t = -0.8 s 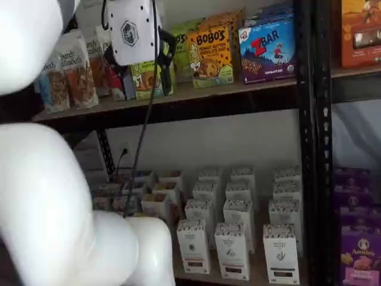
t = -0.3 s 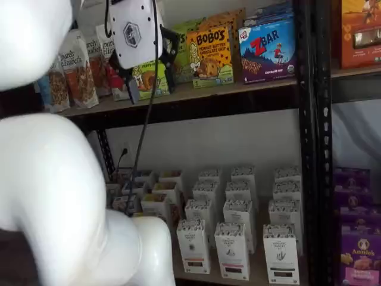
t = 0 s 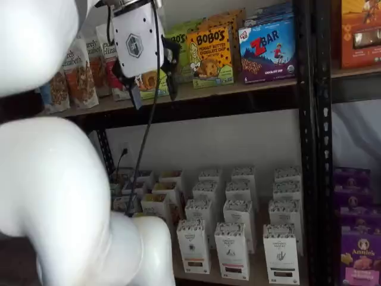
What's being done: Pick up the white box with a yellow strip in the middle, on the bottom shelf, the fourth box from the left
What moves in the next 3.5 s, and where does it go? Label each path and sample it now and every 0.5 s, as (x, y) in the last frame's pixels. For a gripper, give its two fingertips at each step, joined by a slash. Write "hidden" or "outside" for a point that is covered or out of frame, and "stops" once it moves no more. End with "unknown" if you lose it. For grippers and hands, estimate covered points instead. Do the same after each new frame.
gripper: (139, 101)/(172, 93) (142, 125)/(172, 120) (147, 154)/(174, 151) (149, 178)/(174, 174) (149, 195)/(173, 194) (155, 209)/(177, 208) (164, 217)/(185, 217) (168, 221)/(189, 222)

